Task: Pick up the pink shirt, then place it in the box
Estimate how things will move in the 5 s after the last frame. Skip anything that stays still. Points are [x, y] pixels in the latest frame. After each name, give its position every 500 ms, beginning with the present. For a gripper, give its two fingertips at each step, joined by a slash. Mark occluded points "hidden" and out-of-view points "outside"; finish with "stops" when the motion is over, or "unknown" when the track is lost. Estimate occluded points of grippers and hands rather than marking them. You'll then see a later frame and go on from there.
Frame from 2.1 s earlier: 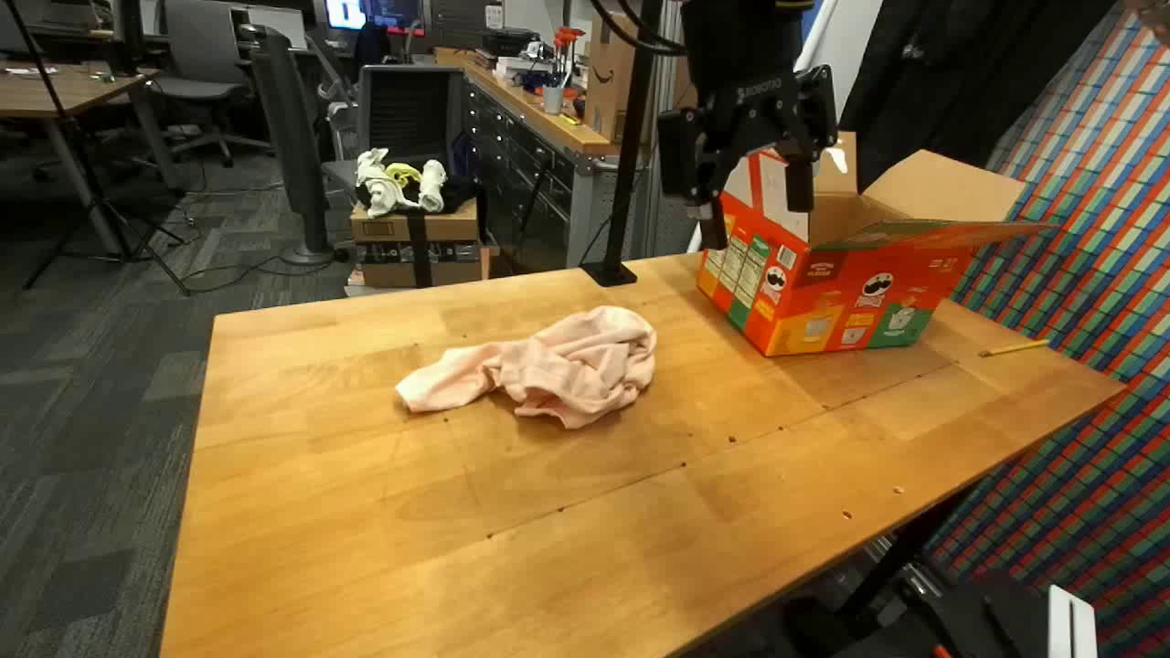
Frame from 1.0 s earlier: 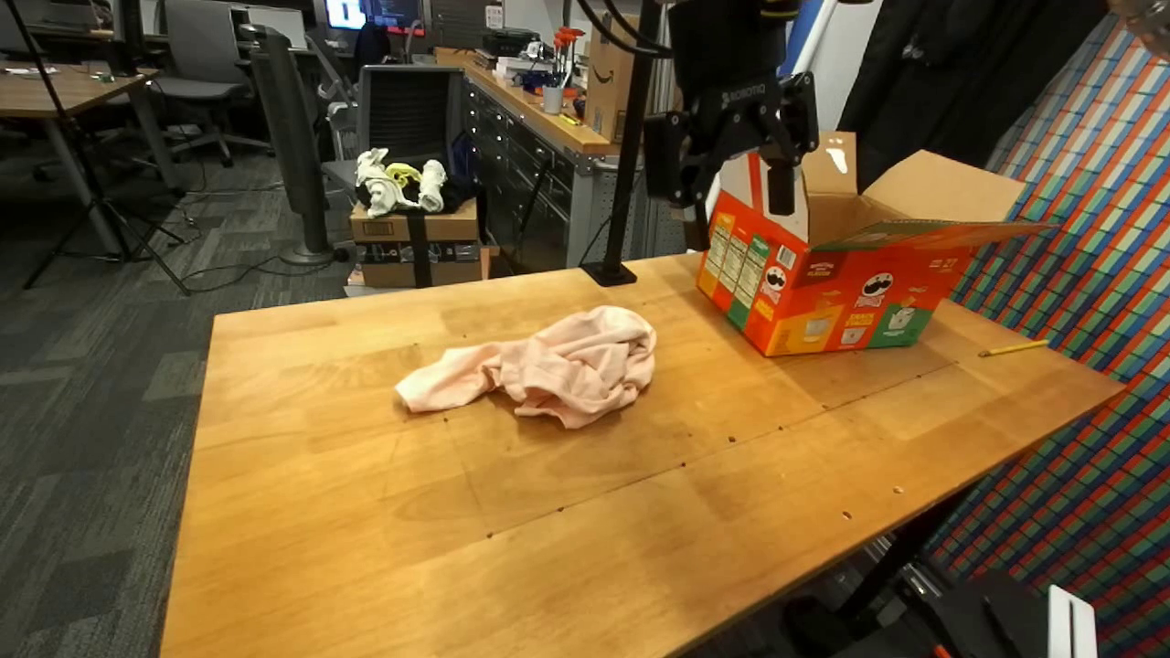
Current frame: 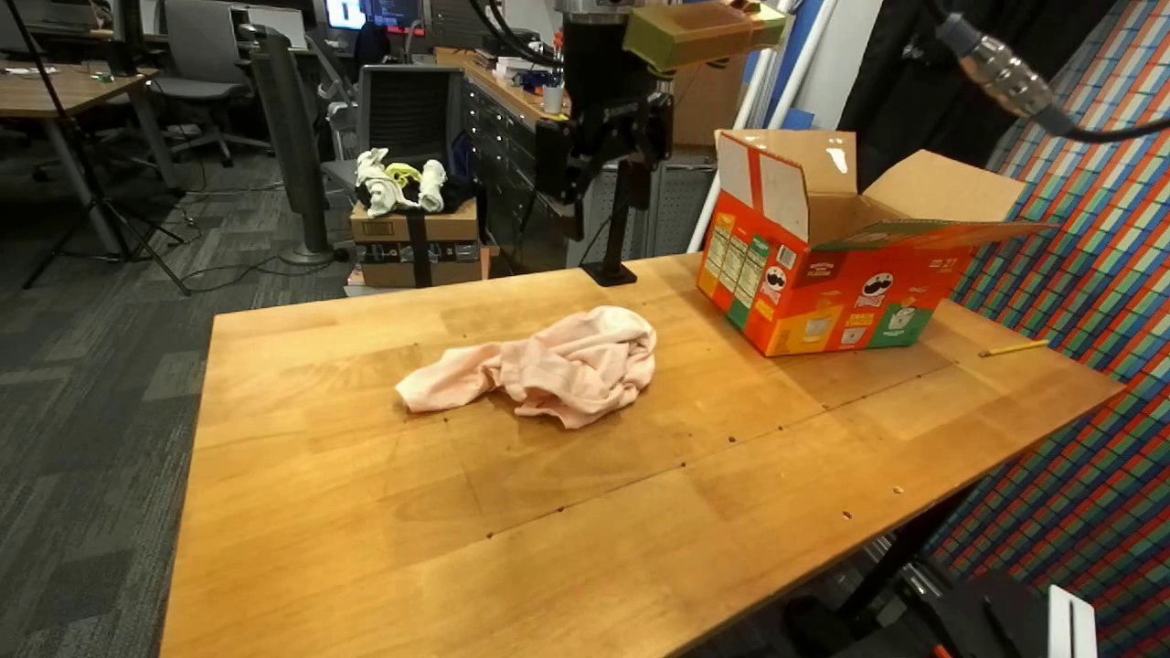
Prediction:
pink shirt: [545, 367] [545, 367] [545, 367] [545, 367] [545, 367] [545, 368] [545, 369] [547, 367] [549, 365] [554, 356] [553, 327]
gripper: [638, 206]/[577, 235] [582, 220]/[530, 251] [580, 269]/[535, 302] [586, 298]/[544, 331] [588, 330]/[548, 364] [590, 342]/[552, 378] [588, 356]/[562, 380] [581, 363]/[577, 366] [583, 345]/[581, 347] [582, 306]/[580, 309] [572, 253]/[570, 255]

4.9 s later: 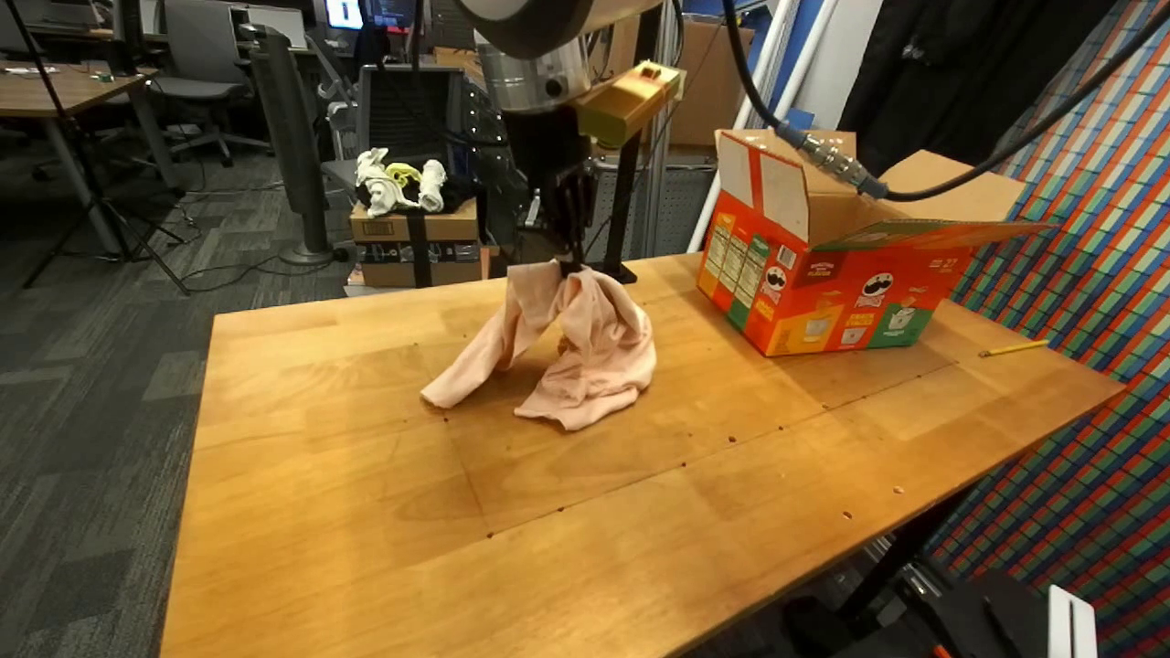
pink shirt: [558, 345] [541, 278] [525, 210] [517, 147] [546, 82] [594, 51] [646, 34] [685, 20] [706, 15] [750, 15] [790, 16]
gripper: [576, 270]/[574, 272] [559, 188]/[556, 191] [538, 71]/[535, 73] [528, 1]/[525, 3] outside outside outside outside outside outside outside

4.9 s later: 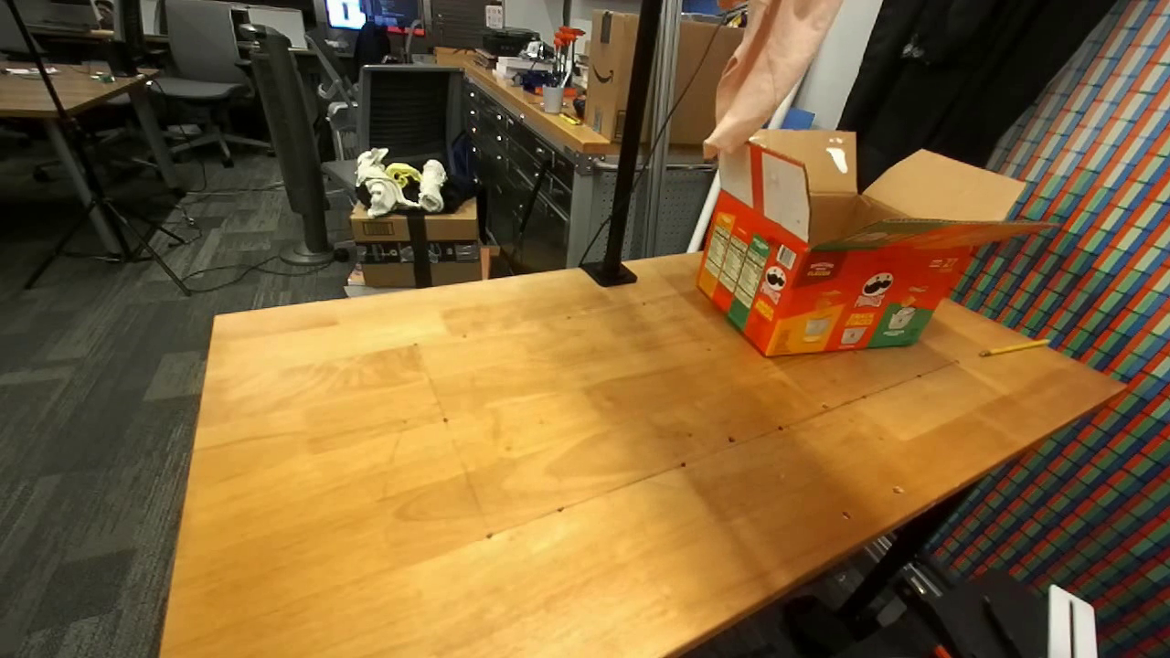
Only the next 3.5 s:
pink shirt: [782, 15] [811, 19] [829, 37] [822, 89] [834, 125] [843, 148] hidden hidden
gripper: outside outside outside outside [895, 24]/[890, 24] [924, 35]/[894, 40] stops

